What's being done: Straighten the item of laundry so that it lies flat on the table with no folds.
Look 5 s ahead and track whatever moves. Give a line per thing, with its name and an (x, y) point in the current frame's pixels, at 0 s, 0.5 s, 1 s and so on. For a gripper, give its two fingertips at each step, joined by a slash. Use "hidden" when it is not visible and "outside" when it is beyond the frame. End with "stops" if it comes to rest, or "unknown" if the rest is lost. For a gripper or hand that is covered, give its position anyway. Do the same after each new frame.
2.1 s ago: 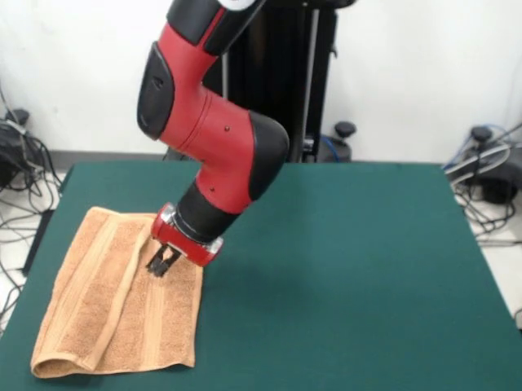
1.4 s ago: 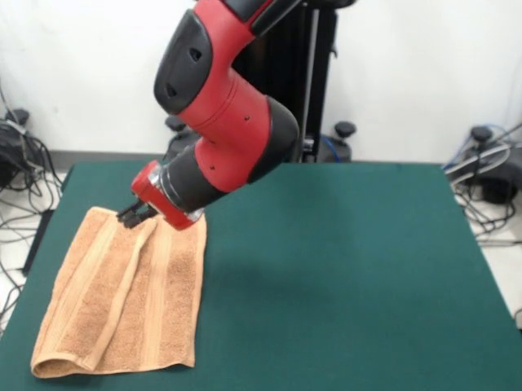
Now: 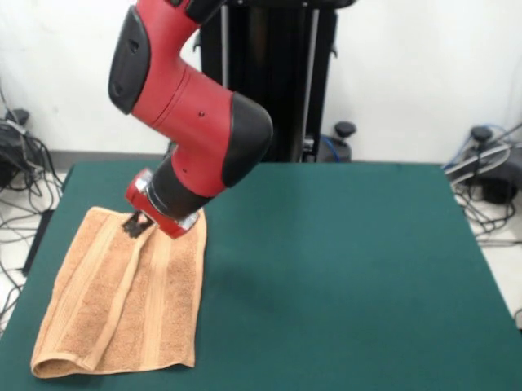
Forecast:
gripper: (126, 232)/(126, 232) (151, 253)/(151, 253) (150, 257)/(150, 257) (150, 258)/(150, 258) (150, 258)/(150, 258) (152, 259)/(152, 259) (152, 259)/(152, 259) (152, 259)/(152, 259) (152, 259)/(152, 259) (154, 259)/(154, 259) (175, 267)/(175, 267)

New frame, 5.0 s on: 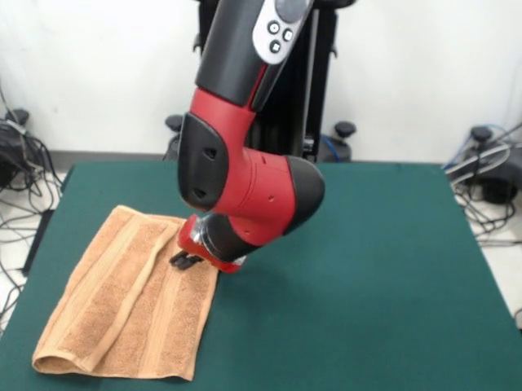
orange towel: (136, 297) (136, 297) (137, 298) (146, 300) (164, 302) (164, 302) (164, 302) (164, 302) (165, 303) (170, 305) (203, 311)
gripper: (175, 267)/(175, 267) (174, 268)/(174, 268) (174, 268)/(174, 268) (189, 273)/(189, 273) (206, 279)/(206, 279) (206, 280)/(206, 280) (206, 281)/(206, 281) (207, 282)/(207, 282) (207, 283)/(207, 283) (215, 286)/(215, 286) (255, 299)/(255, 299)

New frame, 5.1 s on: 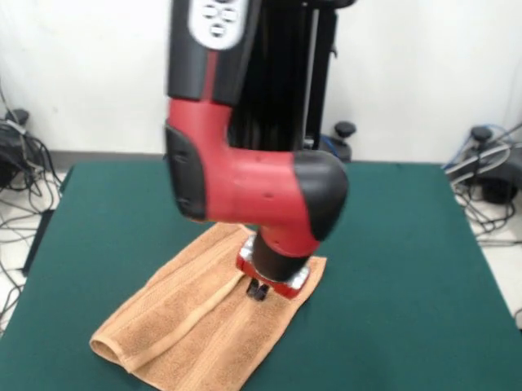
orange towel: (210, 313) (209, 313) (209, 313) (215, 317) (229, 326) (269, 342) (280, 332) (277, 326) (273, 316) stops
gripper: (253, 299)/(253, 299) (252, 299)/(252, 299) (254, 301)/(254, 301) (256, 302)/(256, 302) (273, 316)/(273, 316) (325, 352)/(325, 352) (317, 316)/(317, 316) (253, 247)/(253, 247) (216, 231)/(216, 231) (200, 216)/(200, 216) (192, 210)/(192, 210)

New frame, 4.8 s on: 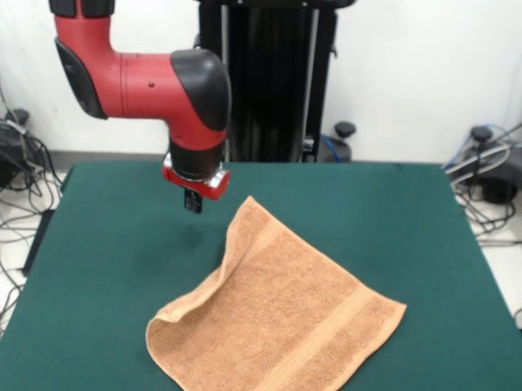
gripper: (193, 210)/(193, 210) (200, 209)/(200, 209) (230, 220)/(230, 220) (238, 278)/(238, 278) (240, 293)/(240, 293) (244, 288)/(244, 288) (271, 286)/(271, 286) (316, 300)/(316, 300) (320, 303)/(320, 303) (316, 306)/(316, 306) (260, 293)/(260, 293)

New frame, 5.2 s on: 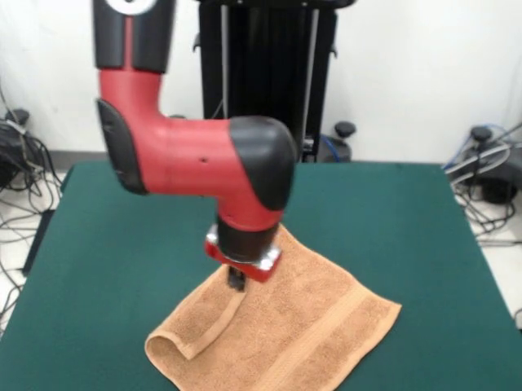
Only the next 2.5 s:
gripper: (236, 290)/(236, 290) (210, 291)/(210, 291) (217, 298)/(217, 298) (226, 302)/(226, 302) (221, 308)/(221, 308) (255, 336)/(255, 336)

